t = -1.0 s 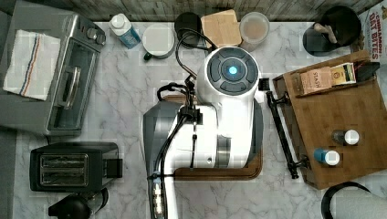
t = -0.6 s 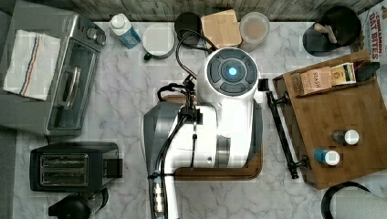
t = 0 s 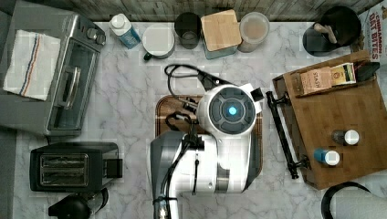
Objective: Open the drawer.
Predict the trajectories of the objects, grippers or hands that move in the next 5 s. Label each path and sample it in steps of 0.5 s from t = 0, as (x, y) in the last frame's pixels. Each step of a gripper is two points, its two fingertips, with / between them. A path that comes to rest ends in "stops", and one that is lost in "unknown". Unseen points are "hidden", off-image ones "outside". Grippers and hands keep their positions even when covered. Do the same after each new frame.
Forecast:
wooden drawer with black handle: (333, 119) (333, 119) (333, 119) (333, 119) (333, 119) (333, 119) (333, 119) (333, 119) (332, 119) (329, 120) (321, 123)
gripper: (225, 120)/(196, 108) (236, 127)/(207, 131) (253, 134)/(226, 143) (271, 133)/(244, 142) (282, 132)/(256, 140) (294, 140)/(268, 145) (294, 140)/(268, 144) (292, 131)/(267, 136) (287, 132)/(263, 137) (284, 135)/(261, 143) (274, 138)/(252, 147)

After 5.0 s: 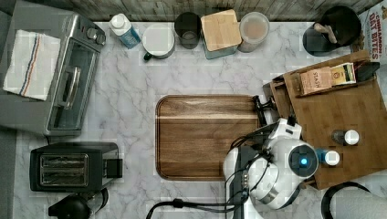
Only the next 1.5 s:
wooden drawer with black handle: (321, 123) (302, 129) (278, 136) (278, 136)
gripper: (274, 138)/(252, 147) (255, 145)/(231, 152) (227, 152)/(204, 159) (226, 152)/(203, 160)

